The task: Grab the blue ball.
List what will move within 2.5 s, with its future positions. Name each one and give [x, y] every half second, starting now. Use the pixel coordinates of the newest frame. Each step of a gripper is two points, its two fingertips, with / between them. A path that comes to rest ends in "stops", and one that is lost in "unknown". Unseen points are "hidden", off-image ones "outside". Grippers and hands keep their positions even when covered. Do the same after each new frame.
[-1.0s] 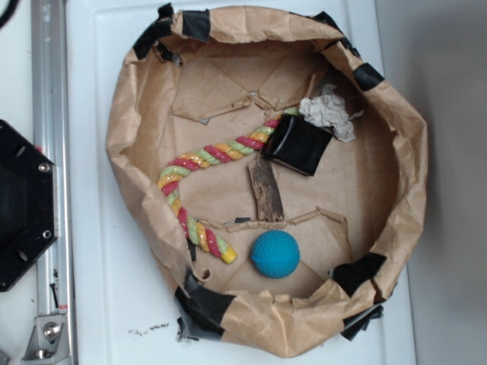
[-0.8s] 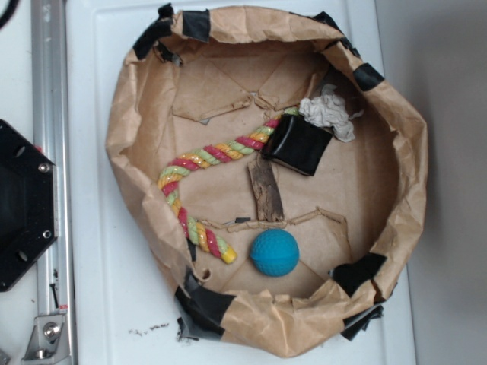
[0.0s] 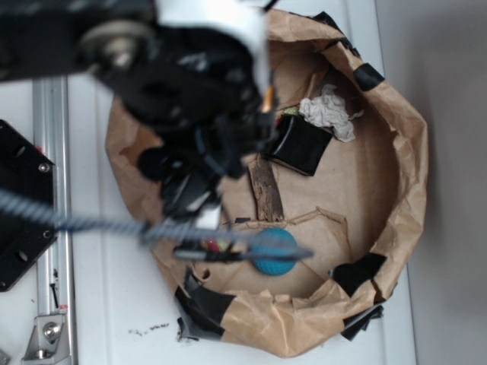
black robot gripper: [158, 163]/[236, 166] [236, 169]/[303, 177] [237, 237]/[306, 245] [246, 251]/[294, 257] [237, 251]/[283, 257] [212, 196]/[266, 204]

